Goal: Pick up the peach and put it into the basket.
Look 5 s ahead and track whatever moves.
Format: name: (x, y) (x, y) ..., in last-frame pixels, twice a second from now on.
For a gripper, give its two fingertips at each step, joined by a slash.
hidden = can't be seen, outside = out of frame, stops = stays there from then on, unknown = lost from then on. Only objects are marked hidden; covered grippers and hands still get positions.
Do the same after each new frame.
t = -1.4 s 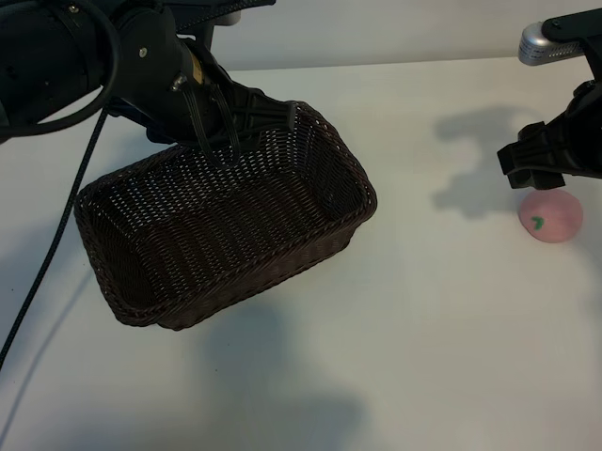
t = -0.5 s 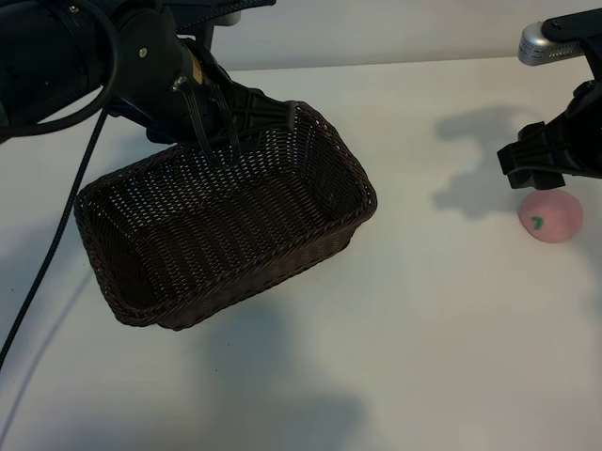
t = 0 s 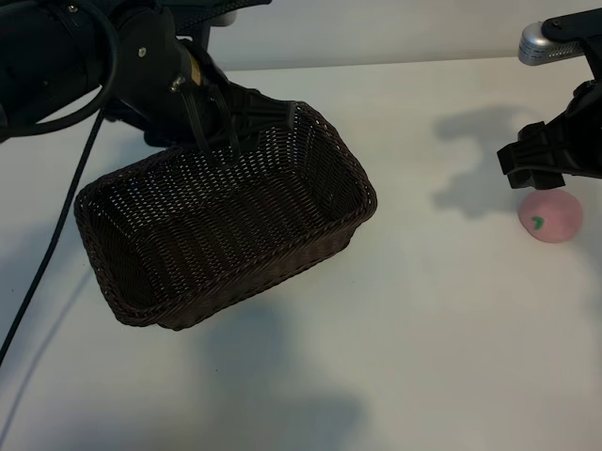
dark brown wicker basket: (226, 215) (226, 215) (226, 215) (226, 215) (226, 215) (226, 215) (236, 210) (253, 201) (266, 168) (289, 144) (320, 156)
left gripper: (247, 148)/(237, 153) (174, 189)/(163, 194) (101, 230)/(88, 235) (79, 240)/(43, 260) (111, 240)/(43, 274) (144, 252)/(61, 286) (150, 253)/(82, 279) (145, 243)/(108, 257) (140, 221)/(125, 227) (155, 188)/(138, 193) (191, 169)/(174, 172)

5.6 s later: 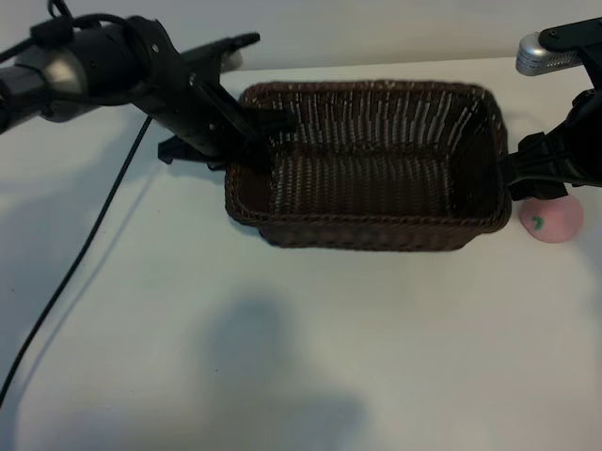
left gripper: (246, 166)/(231, 170) (250, 176)/(233, 180) (278, 162)/(196, 165) (183, 97)/(121, 93) outside outside outside outside outside outside outside

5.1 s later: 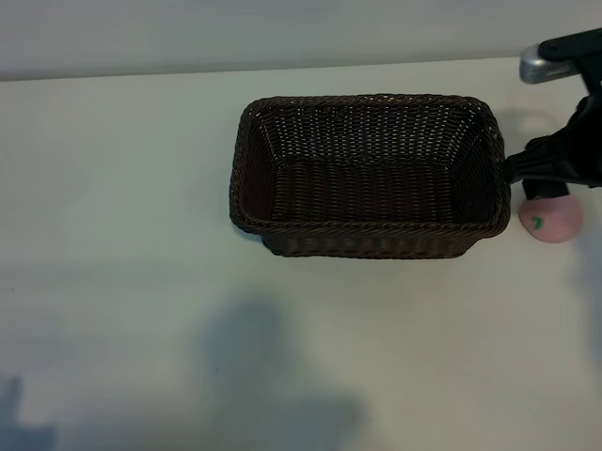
pink peach: (551, 216) (551, 216) (551, 216) (554, 222) (570, 177) (561, 120) (477, 143) (397, 167) (379, 195) (376, 202) (375, 202)
right gripper: (534, 198)/(555, 197) (537, 207)/(594, 205) (526, 215)/(582, 214) (548, 230)/(568, 229) (569, 184)/(583, 182) (564, 126)/(576, 124) (483, 148)/(500, 144) (399, 172)/(416, 167) (379, 187)/(405, 179) (364, 157)/(413, 140) (462, 92)/(511, 85)

